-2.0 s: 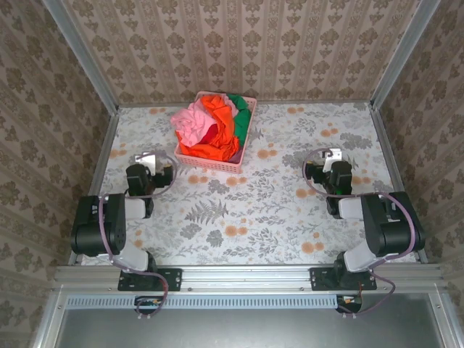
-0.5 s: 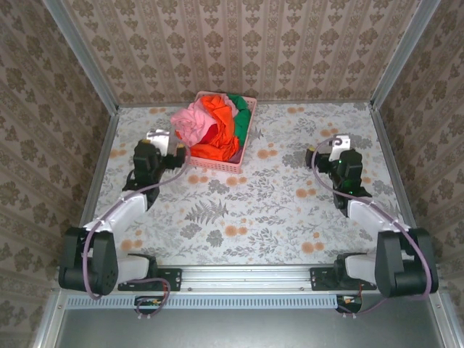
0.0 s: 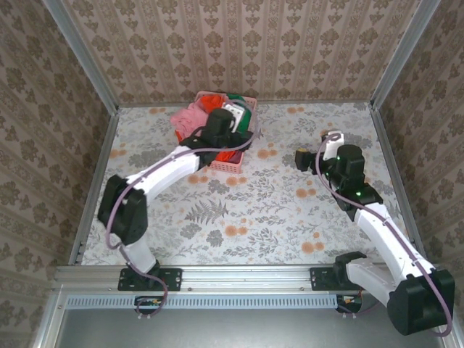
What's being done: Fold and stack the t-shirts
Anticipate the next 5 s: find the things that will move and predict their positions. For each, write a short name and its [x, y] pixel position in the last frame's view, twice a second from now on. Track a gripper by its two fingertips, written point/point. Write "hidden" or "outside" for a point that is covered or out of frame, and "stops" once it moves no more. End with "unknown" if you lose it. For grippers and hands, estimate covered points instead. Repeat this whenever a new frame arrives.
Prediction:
pink plastic laundry basket: [216, 132] [216, 132] [210, 129] [180, 131] [149, 132] [131, 132] stops
orange t-shirt: [215, 133] [215, 133] [207, 129] [177, 130] [147, 132] [129, 132] [129, 130] [132, 132] [132, 132] [135, 128] [160, 121]
robot's left gripper: [223, 123]/[247, 134] [237, 141]/[251, 144] [233, 145]/[233, 145] [193, 148]/[193, 148] [167, 143]/[167, 143] [160, 136]/[160, 136] [143, 126]/[167, 126] [120, 123]/[142, 116] [139, 125]/[139, 125] [127, 103]/[127, 103] [149, 36]/[149, 36]
robot's right gripper: [300, 150]/[326, 147] [286, 156]/[312, 148] [278, 150]/[303, 142] [257, 148]/[280, 138] [237, 151]/[258, 138] [233, 147]/[254, 134] [231, 146]/[251, 133] [231, 147]/[251, 134] [230, 145]/[250, 133] [232, 141]/[253, 130] [243, 131]/[265, 128]

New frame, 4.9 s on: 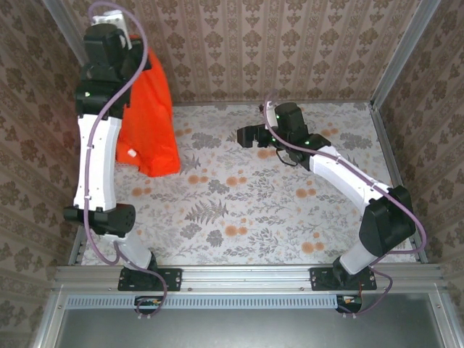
orange t-shirt: [146, 117] [216, 133] [224, 139] [233, 145] [235, 147] [236, 146] [238, 145] [236, 147] [219, 174] [219, 178] [218, 179]
robot's left gripper: [134, 44]/[134, 44] [226, 63]/[226, 63] [212, 114]/[238, 111] [175, 158]/[196, 143] [176, 165]/[196, 149] [200, 177]/[218, 161] [243, 168]/[250, 160] [220, 175]/[220, 175] [173, 203]/[174, 202] [164, 215]/[186, 199] [174, 226]/[188, 217]
robot's right gripper: [240, 133]/[262, 128] [265, 132]/[289, 132] [273, 147]/[296, 149] [269, 159]/[280, 159] [269, 182]/[269, 182] [259, 189]/[272, 188] [281, 172]/[297, 175] [293, 154]/[308, 160] [280, 147]/[295, 153] [284, 154]/[301, 158] [285, 155]/[291, 157]

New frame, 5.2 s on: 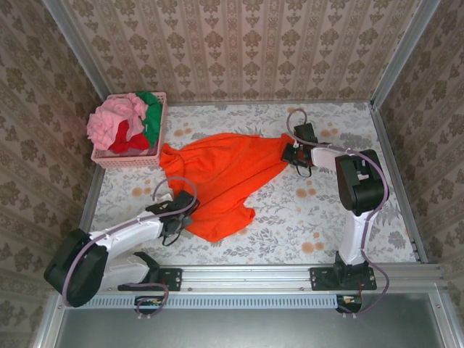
orange t-shirt: [217, 178] [230, 178] [243, 177] [251, 176] [251, 171] [250, 165] stops
robot's left gripper: [176, 221]/[178, 220] [182, 196]/[182, 196] [174, 183]/[195, 175] [190, 205]/[208, 198] [188, 191]/[203, 183] [162, 194]/[180, 181] [150, 203]/[168, 188] [155, 206]/[172, 191] [178, 198]/[193, 184] [197, 190]/[208, 178] [202, 187]/[210, 178]
robot's right gripper: [287, 157]/[287, 157] [304, 179]/[304, 179] [301, 181]/[321, 187] [275, 159]/[291, 161] [270, 146]/[284, 149] [236, 173]/[252, 164] [213, 220]/[218, 207] [215, 209]/[215, 208] [212, 195]/[212, 195] [208, 193]/[208, 193] [208, 194]/[209, 194]

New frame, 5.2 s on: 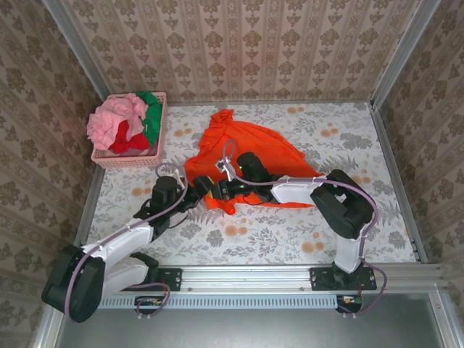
robot's left gripper: [205, 190]/[212, 181] [202, 191]/[205, 188] [201, 191]/[201, 191] [189, 199]/[189, 199] [185, 204]/[185, 204] [184, 200]/[184, 200] [179, 189]/[179, 188] stops
robot's right gripper: [208, 193]/[208, 193] [208, 193]/[208, 193] [208, 194]/[209, 194] [252, 175]/[268, 176] [308, 180]/[326, 187] [311, 197]/[311, 197] [307, 160]/[307, 160] [311, 165]/[323, 171] [307, 181]/[316, 186] [304, 179]/[309, 181] [314, 173]/[314, 173]

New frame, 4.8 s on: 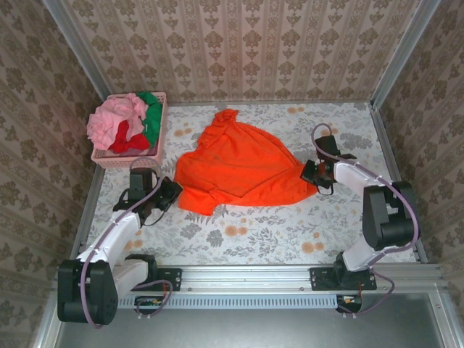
orange t-shirt: [239, 168] [244, 172] [249, 177] [251, 177] [248, 173] [249, 148] [235, 138] [233, 101] [250, 99] [260, 141] [258, 159]
robot's left gripper: [181, 189]/[181, 189] [175, 175]/[175, 175] [176, 183]/[176, 183] [177, 183]/[177, 183] [176, 185]/[176, 185] [141, 115]/[141, 115] [118, 61]/[118, 61] [143, 32]/[143, 32] [149, 55]/[149, 55] [185, 180]/[185, 179] [183, 194]/[183, 194]
robot's right gripper: [307, 179]/[307, 179] [326, 164]/[326, 164] [318, 194]/[318, 194] [312, 208]/[312, 208] [312, 222]/[312, 222] [335, 132]/[335, 132] [361, 81]/[361, 81] [341, 56]/[341, 56] [357, 81]/[357, 81] [327, 203]/[327, 203] [332, 201]/[332, 202]

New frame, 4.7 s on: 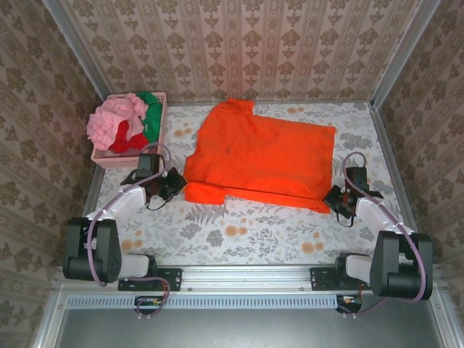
orange t-shirt: [258, 157] [258, 160] [258, 163] [255, 166] [252, 168] stops
robot's left gripper: [186, 184]/[186, 184] [176, 198]/[181, 191] [190, 181]/[208, 169] [195, 192]/[212, 180] [185, 203]/[204, 191] [180, 216]/[192, 205] [187, 219]/[193, 212] [190, 218]/[190, 218] stops
robot's right gripper: [329, 202]/[330, 202] [328, 197]/[341, 208] [304, 183]/[324, 190] [305, 180]/[322, 188] [303, 167]/[323, 178] [311, 173]/[332, 185] [315, 175]/[335, 186] [315, 176]/[335, 187] [332, 197]/[346, 209] [327, 209]/[334, 216] [328, 211]/[328, 211]

